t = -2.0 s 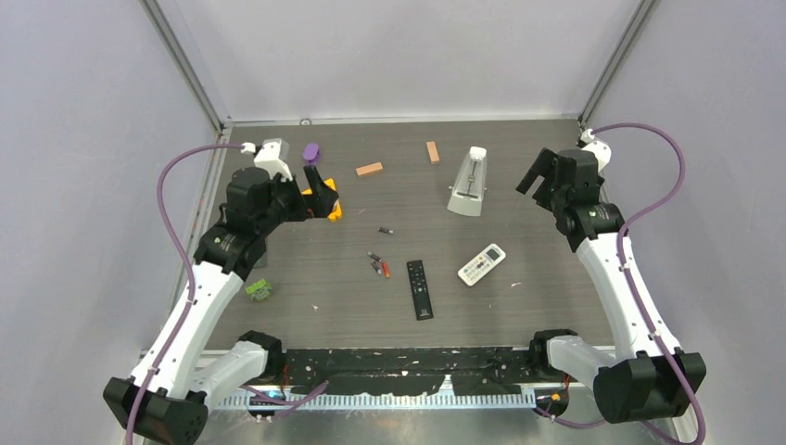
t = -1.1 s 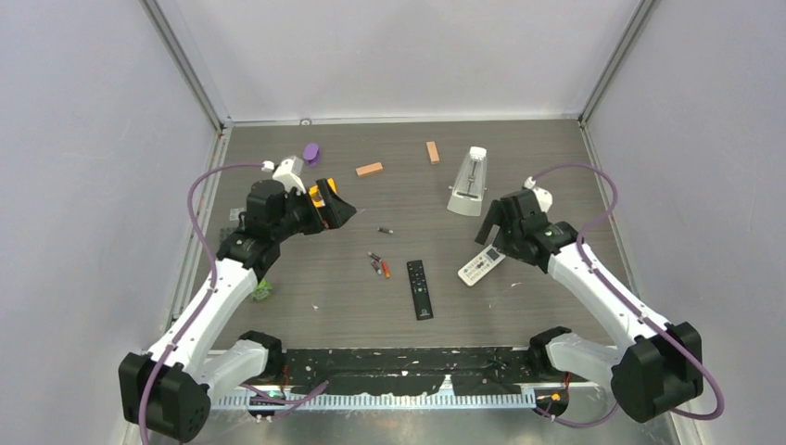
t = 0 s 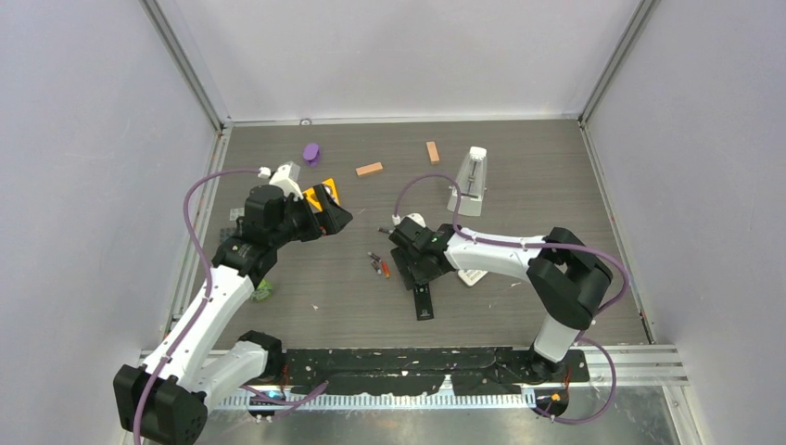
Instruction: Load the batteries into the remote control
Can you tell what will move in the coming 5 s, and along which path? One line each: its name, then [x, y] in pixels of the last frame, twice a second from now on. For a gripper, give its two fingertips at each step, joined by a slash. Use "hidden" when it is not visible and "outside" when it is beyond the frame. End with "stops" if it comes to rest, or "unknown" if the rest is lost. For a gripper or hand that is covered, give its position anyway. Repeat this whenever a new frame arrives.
black remote control: [419, 289] [424, 288] [415, 274] [397, 266] [392, 261] [386, 262] [366, 262] hidden [350, 230] [359, 226] [367, 219]
robot's left gripper: [321, 221]/[350, 214] [320, 222]/[349, 215] [330, 227]/[357, 223] [361, 237]/[379, 228] [378, 240]/[385, 236] [369, 241]/[372, 239] [352, 241]/[355, 238] [352, 240]/[354, 237] [344, 252]/[364, 227] [339, 225]/[357, 208] [348, 206]/[365, 203]
robot's right gripper: [412, 283]/[436, 272] [416, 280]/[429, 274] [405, 266]/[418, 260] [384, 257]/[396, 248] [379, 250]/[390, 241] [370, 260]/[396, 237] [371, 277]/[390, 251] [378, 268]/[383, 261] [378, 263]/[381, 258] [376, 247]/[379, 243] [376, 239]/[378, 237]

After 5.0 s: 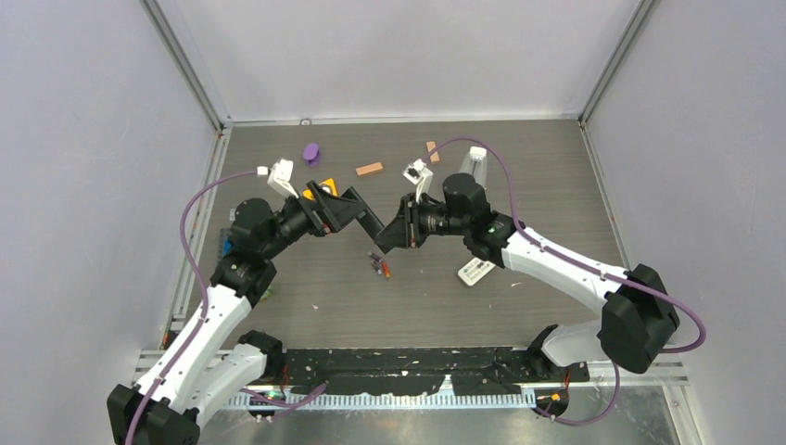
black remote control: [367, 220] [361, 214] [360, 211] [361, 210] [360, 210] [359, 213] [355, 217] [356, 221] [360, 226] [340, 201] [335, 196]
black battery cover: [382, 241] [377, 237] [377, 235] [378, 232] [378, 232] [377, 232] [375, 235] [376, 238] [381, 241] [383, 214] [345, 239]
robot's left gripper: [347, 207]/[364, 203] [361, 204]/[368, 205] [363, 203]/[364, 203] [362, 201]/[362, 200] [358, 198]/[358, 195] [358, 201]/[357, 198] [354, 206]/[353, 203] [352, 211]/[352, 208] [358, 216]/[358, 212] [338, 197]/[338, 193] [330, 189]/[330, 186]
robot's right gripper: [376, 241]/[378, 239] [369, 235]/[370, 234] [369, 235]/[369, 235] [366, 227]/[370, 228] [361, 214]/[364, 218] [363, 218]/[364, 220] [363, 222]/[364, 224] [364, 225]/[365, 227] [372, 229]/[373, 231] [381, 227]/[385, 231] [381, 233]/[390, 240]

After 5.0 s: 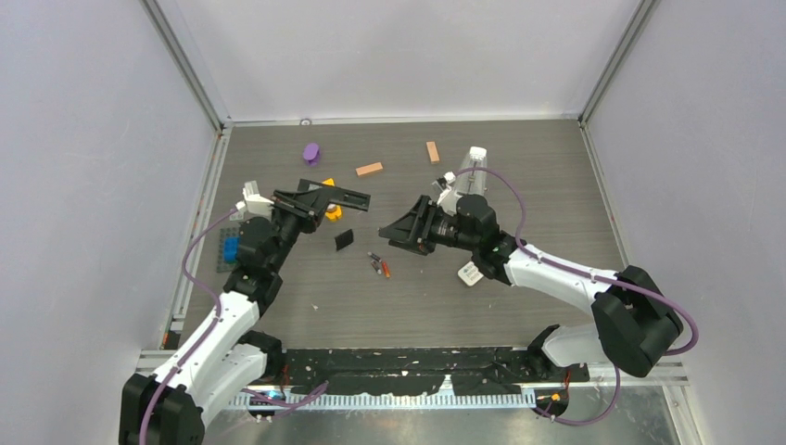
black remote control: [335, 195] [338, 205] [359, 223] [363, 226] [361, 224] [347, 226] [336, 227] [322, 228] [315, 224] stops
black battery cover: [344, 240] [321, 257] stops
robot's left gripper: [330, 190]/[330, 186] [338, 201]/[341, 199] [362, 218]/[365, 219] [370, 222]/[372, 224] [366, 219]/[367, 220] [354, 220]/[356, 221] [333, 217]/[336, 217] [323, 219]/[326, 219] [315, 217]/[318, 215] stops
robot's right gripper: [381, 233]/[390, 240] [391, 236]/[408, 236] [379, 244]/[391, 231] [367, 257]/[370, 252] [363, 257]/[364, 256] [378, 250]/[391, 245] [384, 265]/[400, 260] [374, 254]/[387, 248] [366, 249]/[378, 242] [371, 257]/[379, 252] [374, 253]/[376, 252]

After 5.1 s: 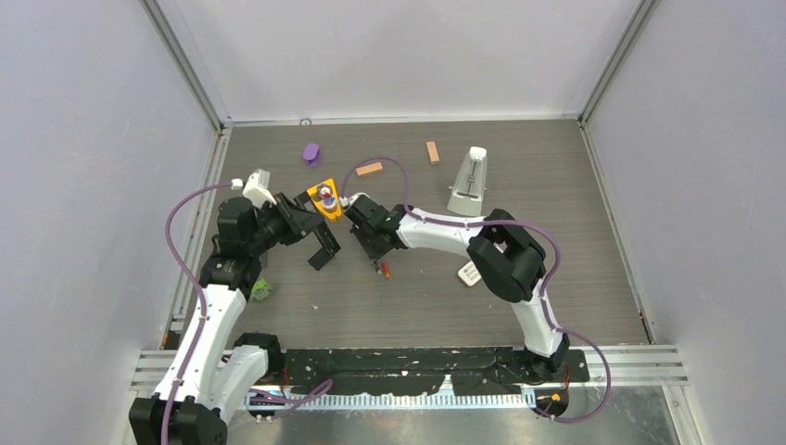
black remote control: [317, 224] [328, 216] [333, 208] stops
small dark battery: [373, 256] hidden hidden hidden hidden hidden hidden hidden [352, 229] stops
robot's left gripper: [318, 217]/[321, 216] [330, 210]/[332, 210] [335, 197]/[335, 197] stops
robot's right gripper: [374, 253]/[375, 252] [381, 210]/[383, 210] [362, 221]/[364, 220] [346, 224]/[347, 222] [345, 218]/[347, 217] [344, 221]/[346, 219] [343, 224]/[348, 220] [338, 231]/[353, 219] [347, 208]/[377, 196] [338, 222]/[362, 225] [332, 223]/[352, 232]

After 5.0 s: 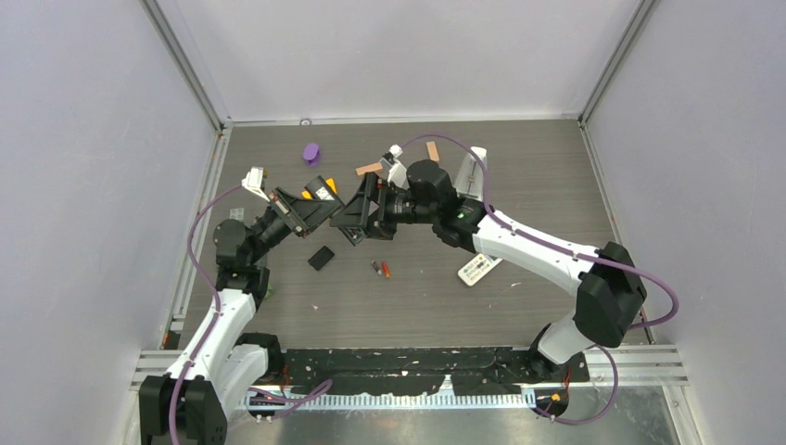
black remote control: [335, 210] [335, 210] [336, 211] [337, 212] [338, 213] [340, 221] [342, 234] [344, 237] [345, 240] [340, 241] [333, 242]
small dark battery: [351, 231] [351, 231] [352, 232] [353, 233] [353, 234] [353, 242] [351, 255] [354, 258] [355, 261] [349, 260] [343, 259]
robot's left gripper: [337, 202]/[337, 201] [338, 202]/[337, 201] [338, 202]/[338, 201] [338, 202]/[338, 201] [339, 203]/[339, 202] [342, 213]/[342, 213] [347, 226]/[347, 226] [347, 229]/[348, 229] [347, 231]/[347, 231] [345, 230]/[345, 229] [333, 235]/[335, 233]
robot's right gripper: [332, 223]/[352, 232] [336, 223]/[350, 233] [337, 225]/[349, 234] [338, 228]/[348, 235] [343, 223]/[360, 233] [368, 229]/[388, 227] [357, 253]/[375, 246] [351, 254]/[367, 247] [349, 256]/[361, 251] [350, 253]/[375, 245] [382, 252]/[397, 248]

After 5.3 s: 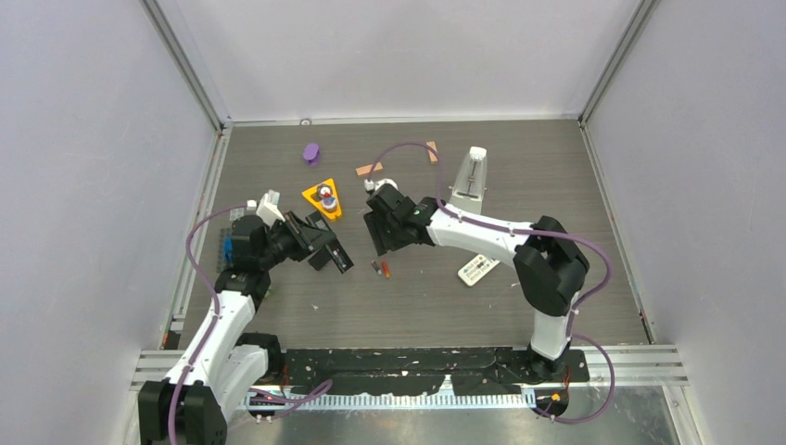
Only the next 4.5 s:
black remote control: [330, 242] [332, 241] [330, 240] [330, 240] [337, 234] [343, 230] stops
small dark battery: [340, 258] [341, 258] [340, 256] [340, 256] [348, 252] [355, 249] [355, 251] [355, 252] hidden [359, 253]
small dark battery: hidden [386, 230] hidden hidden hidden hidden hidden hidden hidden [364, 251]
robot's left gripper: [330, 235]/[332, 233] [332, 234]/[334, 232] [331, 232]/[334, 230] [332, 232]/[334, 230] [339, 224]/[340, 223] [343, 223]/[344, 221] [345, 226]/[346, 224] stops
robot's right gripper: [381, 247]/[399, 239] [388, 238]/[402, 224] [386, 238]/[394, 228] [388, 235]/[390, 232] [394, 231]/[397, 229] [370, 249]/[373, 248] [365, 251]/[368, 249] [364, 256]/[367, 254] [362, 258]/[367, 254] [352, 260]/[372, 247]

